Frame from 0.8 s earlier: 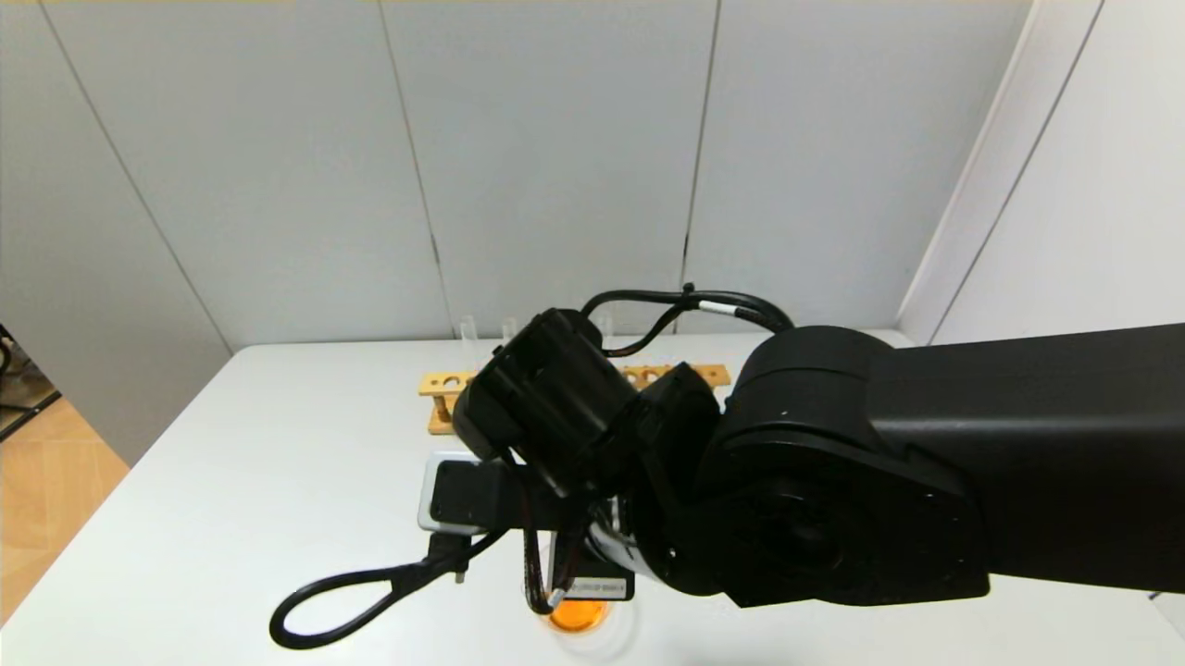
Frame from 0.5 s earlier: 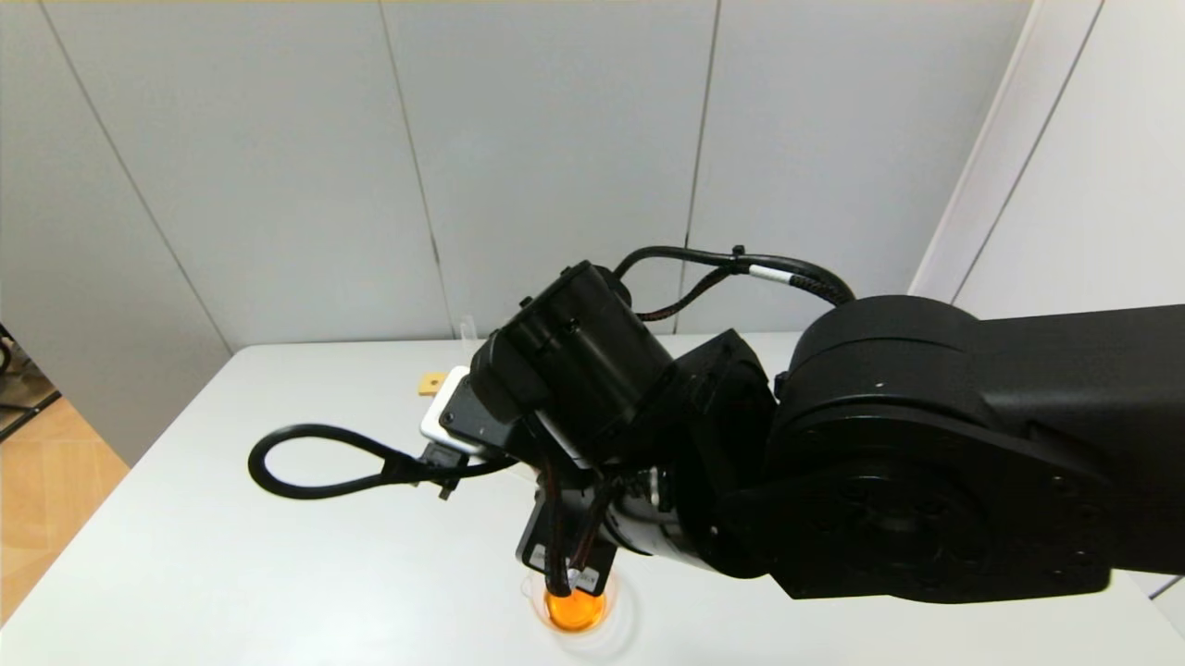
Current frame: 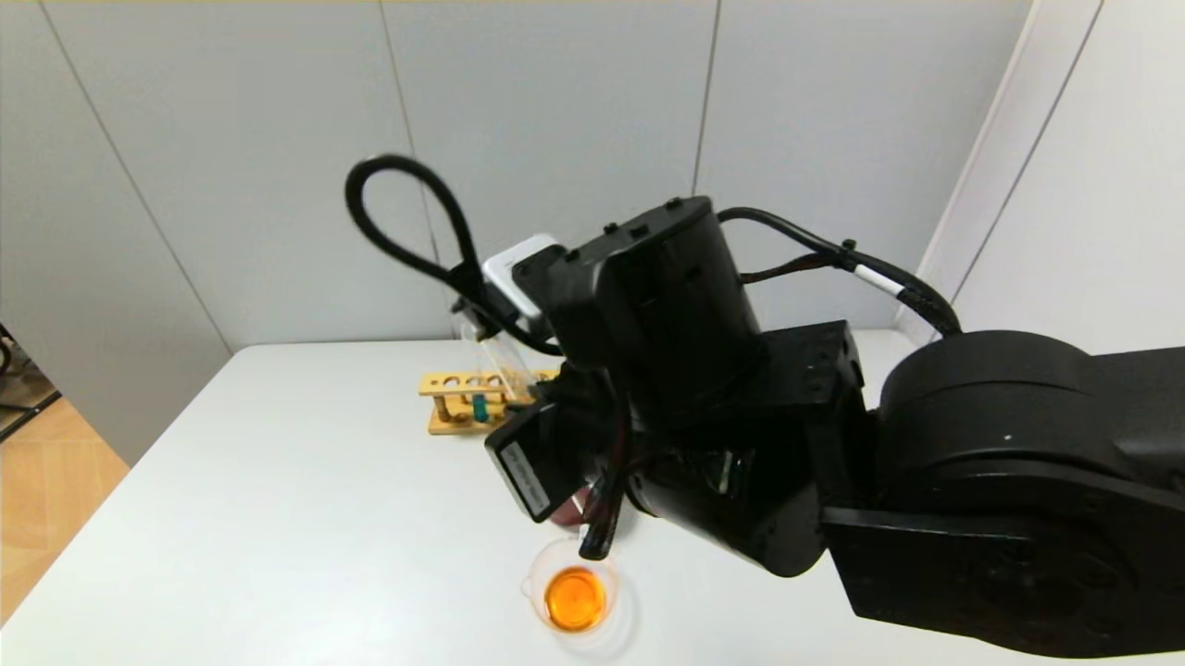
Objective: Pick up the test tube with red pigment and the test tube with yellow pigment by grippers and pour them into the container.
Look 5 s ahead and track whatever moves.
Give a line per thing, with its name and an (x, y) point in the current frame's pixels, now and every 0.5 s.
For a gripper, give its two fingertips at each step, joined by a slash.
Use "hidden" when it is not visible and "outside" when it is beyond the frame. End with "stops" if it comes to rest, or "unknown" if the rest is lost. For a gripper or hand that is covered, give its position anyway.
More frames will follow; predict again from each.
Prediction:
clear glass test tube: (518, 390) (581, 293) (579, 319) (572, 354) (566, 388) (562, 415) (556, 435) (550, 443) (547, 447) (553, 446) (568, 442)
robot's right gripper: (512, 395)/(527, 385) (565, 260)/(582, 259) (586, 264)/(602, 265) (582, 324)/(596, 324) (568, 354)/(581, 354) (557, 391)/(569, 389) (544, 405)/(555, 401) (536, 423)/(547, 418) (530, 435)/(541, 429) (522, 438)/(544, 425) (500, 443)/(570, 403)

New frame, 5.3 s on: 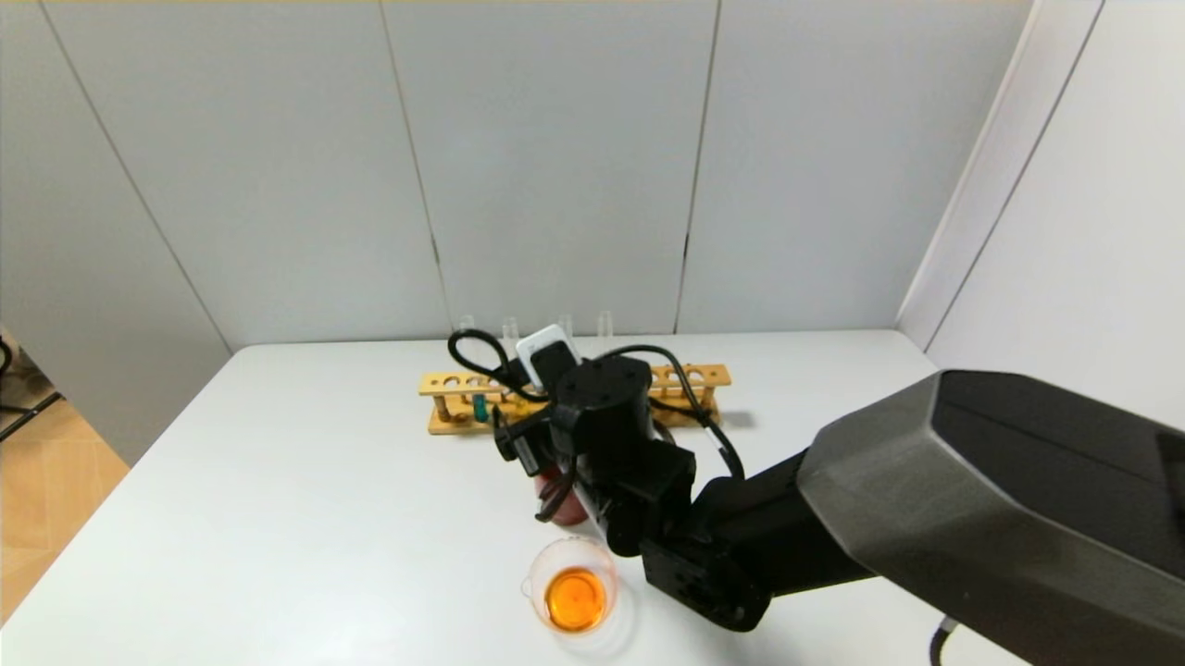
robot's right gripper: (499, 402)/(582, 363) (593, 208)/(708, 172) outside outside outside outside outside outside outside outside outside

